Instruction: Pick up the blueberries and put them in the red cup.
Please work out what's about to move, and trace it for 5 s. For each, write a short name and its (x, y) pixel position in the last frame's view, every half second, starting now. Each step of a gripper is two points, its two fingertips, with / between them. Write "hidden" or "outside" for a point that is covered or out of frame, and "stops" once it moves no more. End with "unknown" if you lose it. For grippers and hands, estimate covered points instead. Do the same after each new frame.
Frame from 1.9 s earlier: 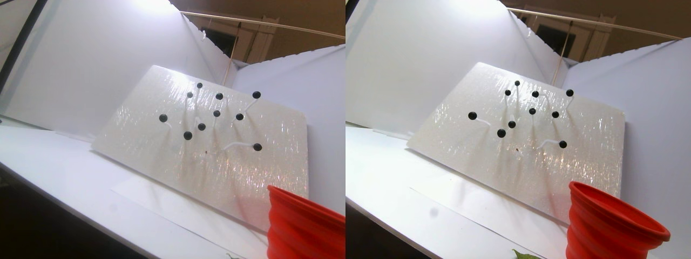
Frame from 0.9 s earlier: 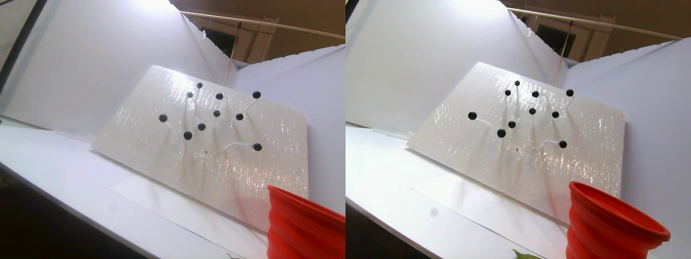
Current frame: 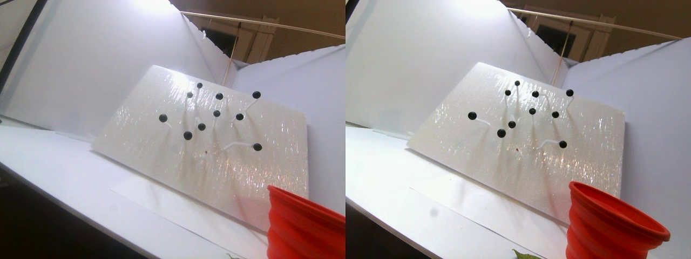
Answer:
black gripper with red fingertips: outside outside outside outside (160, 12)/(187, 10) (159, 25)/(185, 22) (158, 47)/(182, 46) (159, 70)/(182, 69) (159, 84)/(182, 83) (157, 95)/(180, 94) (154, 102)/(177, 101)

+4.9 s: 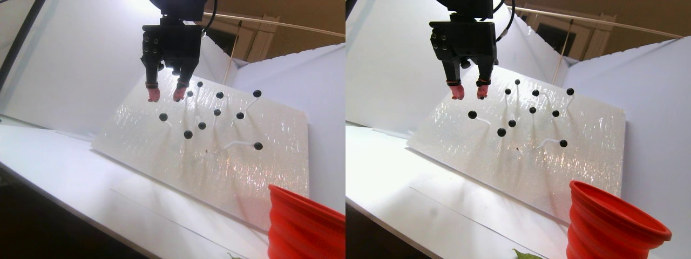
black gripper with red fingertips: (154, 100)/(177, 99) (153, 107)/(176, 106) (152, 111)/(174, 109) (153, 114)/(174, 113) stops

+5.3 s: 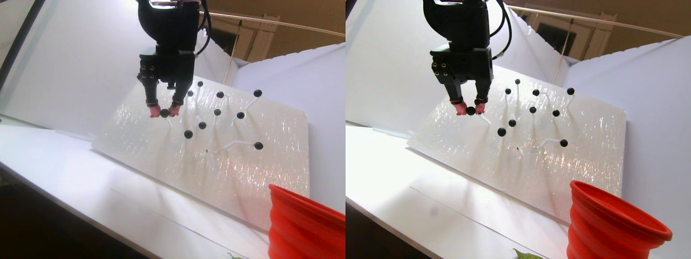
dark blueberry: (164, 112) (177, 102) (201, 98) (227, 95) (252, 95) (277, 100) (304, 114) (321, 124) hidden hidden hidden
black gripper with red fingertips: (157, 114)/(173, 113) (169, 103)/(184, 102) (193, 99)/(209, 98) (218, 96)/(235, 94) (242, 96)/(261, 94) (266, 103)/(287, 100) (292, 117)/(315, 114) (308, 126)/(333, 123) (314, 134)/(344, 130) (304, 132)/(335, 128) (287, 126)/(315, 121)

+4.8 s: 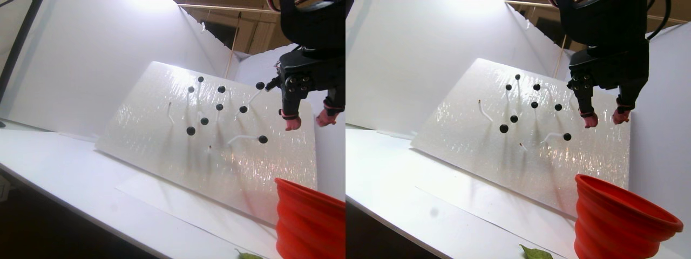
black gripper with red fingertips: (294, 127)/(323, 123) (276, 123)/(302, 118) (262, 125)/(285, 118) (257, 136)/(278, 128) (255, 141)/(275, 133) (255, 141)/(274, 133) (255, 147)/(273, 138) (255, 144)/(272, 136) (257, 144)/(272, 136) (259, 146)/(273, 139) (258, 150)/(274, 143)

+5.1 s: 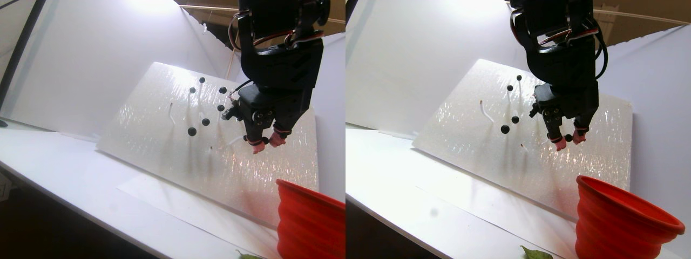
black gripper with red fingertips: (258, 151)/(274, 144) (256, 151)/(274, 144) (257, 134)/(272, 126) (259, 135)/(274, 126) (259, 140)/(276, 132) (256, 147)/(273, 139) (255, 147)/(272, 138) (256, 150)/(272, 142) (255, 149)/(272, 142) (255, 147)/(272, 139) (254, 145)/(272, 136)

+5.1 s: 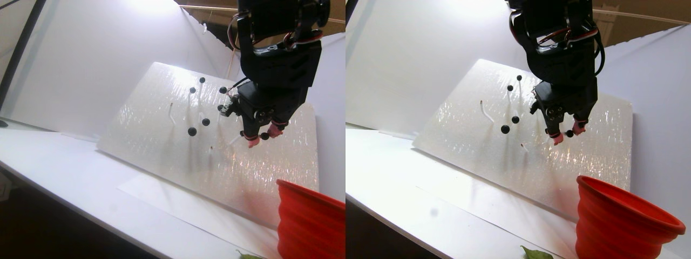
dark blueberry: (265, 136) (268, 140) (266, 141) (265, 141) (266, 141) (267, 142) (272, 144) (292, 141) (320, 142) (343, 145) hidden
black gripper with red fingertips: (254, 145)/(272, 135) (259, 144)/(278, 134) (260, 148)/(278, 137) (260, 150)/(276, 141) (258, 149)/(272, 141) (260, 151)/(274, 142) (265, 153)/(279, 144) (284, 150)/(300, 141) (311, 152)/(329, 142) (333, 155)/(354, 144) (325, 161)/(356, 150)

